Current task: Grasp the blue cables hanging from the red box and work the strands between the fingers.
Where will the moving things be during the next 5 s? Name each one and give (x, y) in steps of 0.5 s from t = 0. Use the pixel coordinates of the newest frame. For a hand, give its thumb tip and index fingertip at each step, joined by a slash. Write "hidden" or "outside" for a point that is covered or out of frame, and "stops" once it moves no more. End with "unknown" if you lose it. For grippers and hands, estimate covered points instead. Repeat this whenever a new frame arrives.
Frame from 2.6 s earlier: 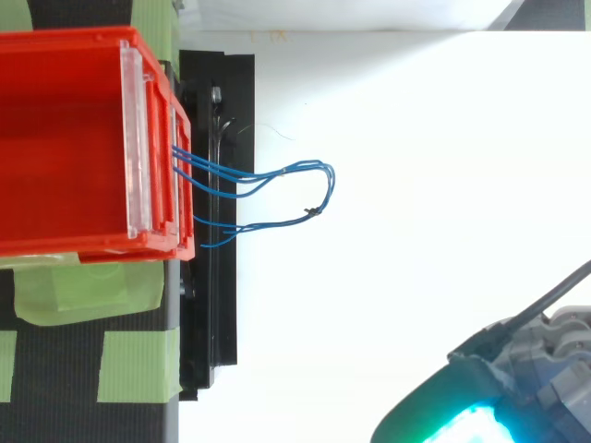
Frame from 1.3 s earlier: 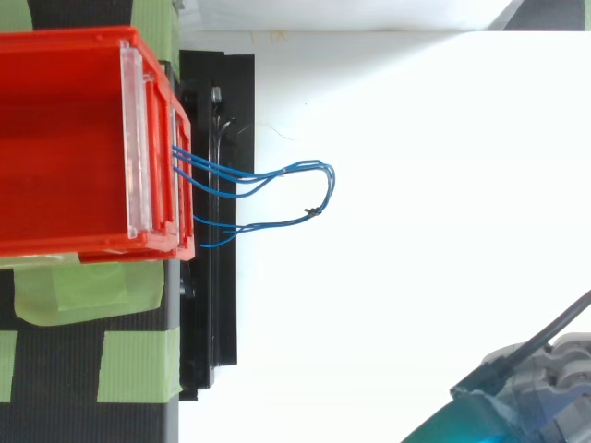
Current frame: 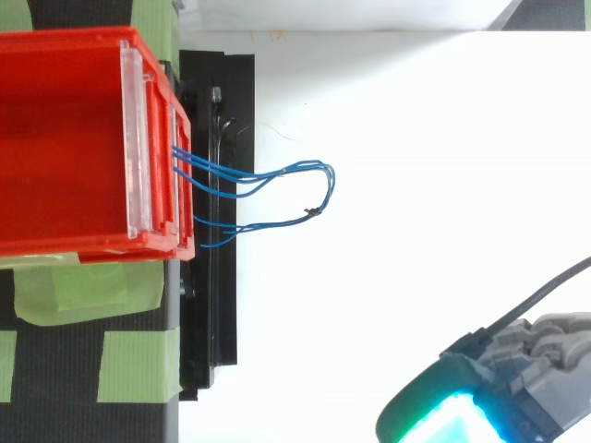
five-fingered robot hand: (589, 441)/(401, 441) (589, 441)/(400, 441) (589, 438)/(392, 367) (589, 351)/(397, 286) (543, 314)/(344, 263) (538, 292)/(336, 251) (502, 227)/(320, 196) (533, 175)/(323, 151) (529, 136)/(320, 111) (483, 131)/(295, 98) (430, 144)/(262, 107)

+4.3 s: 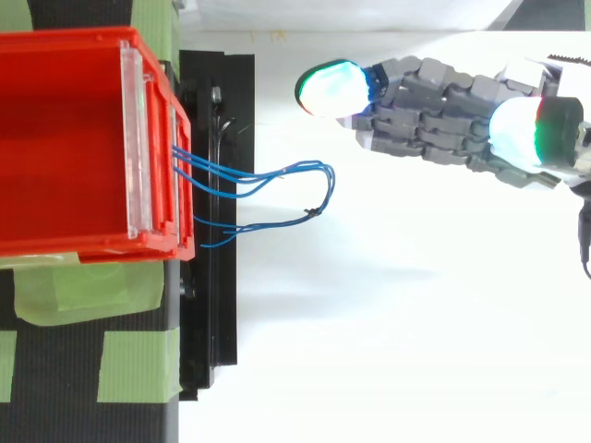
blue cable bundle: (256, 191) (256, 191) (256, 191) (256, 191) (256, 191) (256, 191) (256, 192) (256, 193) (256, 198) (258, 206) (262, 208)
five-fingered robot hand: (494, 128)/(302, 100) (465, 134)/(284, 95) (378, 159)/(228, 126) (357, 172)/(216, 144) (357, 177)/(213, 148) (359, 185)/(206, 153) (360, 194)/(199, 158) (359, 199)/(198, 160) (358, 204)/(198, 163) (356, 215)/(199, 168) (353, 221)/(201, 172)

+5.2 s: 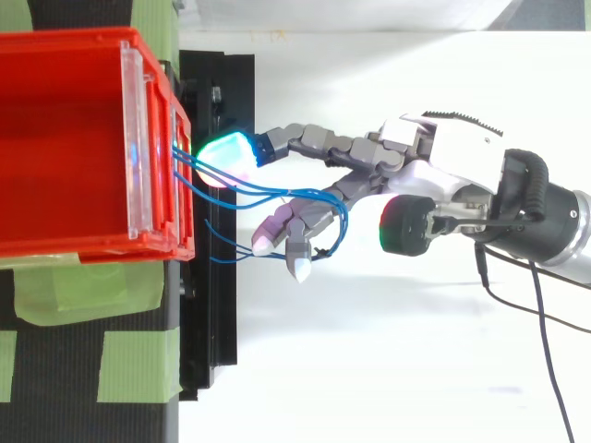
blue cable bundle: (263, 209) (275, 211) (276, 206) (277, 200) (278, 195) (279, 194) (279, 191) (279, 185) (277, 180) (274, 176) (272, 172)
five-fingered robot hand: (352, 222)/(201, 174) (349, 227)/(202, 175) (347, 232)/(218, 200) (346, 236)/(235, 224) (344, 240)/(249, 244) (343, 239)/(253, 243) (342, 231)/(252, 238) (340, 215)/(257, 231) (331, 203)/(251, 219) (321, 191)/(246, 207) (313, 182)/(243, 200)

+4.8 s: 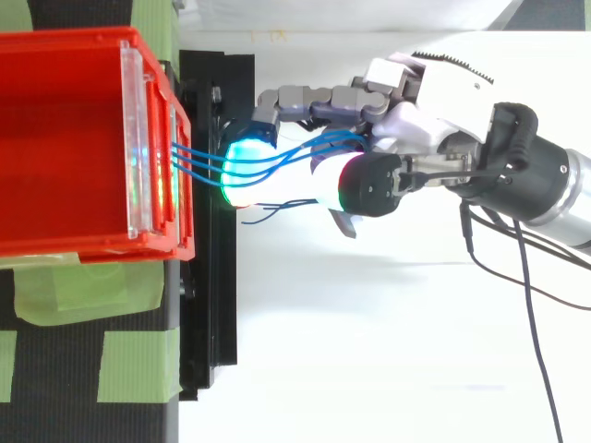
five-fingered robot hand: (316, 184)/(243, 200) (308, 181)/(245, 201) (296, 181)/(254, 205) (290, 184)/(261, 211) (287, 184)/(257, 208) (285, 184)/(254, 205) (282, 182)/(254, 203) (281, 180)/(257, 202) (279, 177)/(260, 202) (269, 176)/(254, 200) (255, 169)/(245, 191)

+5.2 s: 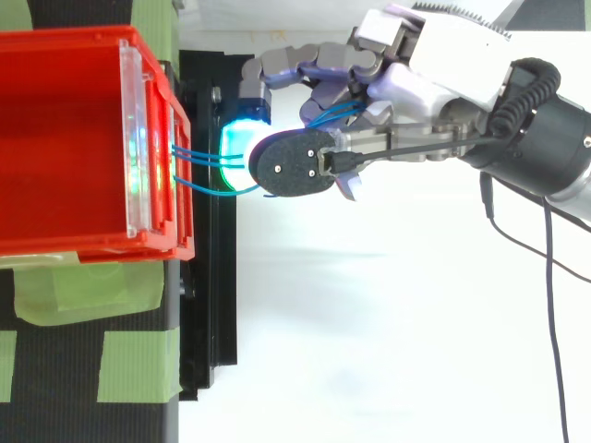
blue cable bundle: (273, 160) (277, 160) (282, 162) (285, 163) (284, 160) (282, 155) (281, 151) (280, 154) (279, 164) (281, 162) (284, 152)
five-fingered robot hand: (250, 165)/(243, 186) (251, 166)/(245, 187) (255, 171)/(252, 190) (261, 180)/(259, 195) (258, 178)/(258, 192) (250, 168)/(251, 184) (243, 162)/(246, 178) (238, 170)/(242, 184) (238, 185)/(242, 196) (242, 185)/(247, 193) (245, 175)/(249, 181)

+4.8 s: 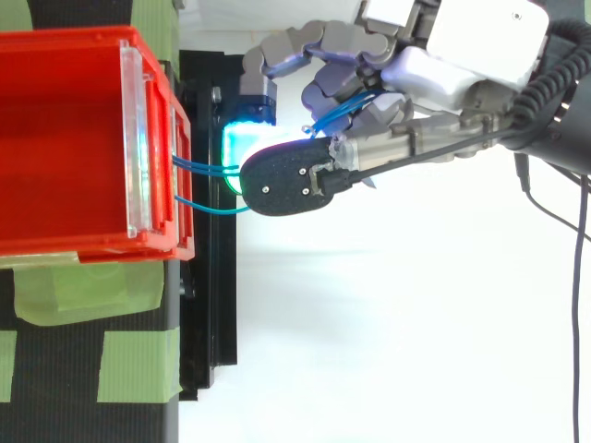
blue cable bundle: (283, 159) (287, 142) (291, 144) (299, 142) (301, 144) (304, 146) (303, 139) (306, 153) stops
five-fingered robot hand: (244, 183)/(249, 190) (246, 163)/(248, 168) (248, 171)/(248, 172) (253, 173)/(254, 173) (258, 172)/(258, 175) (265, 180)/(260, 182) (263, 172)/(244, 180) (271, 199)/(257, 195) (270, 201)/(257, 195) (269, 201)/(249, 199) (269, 197)/(242, 201)

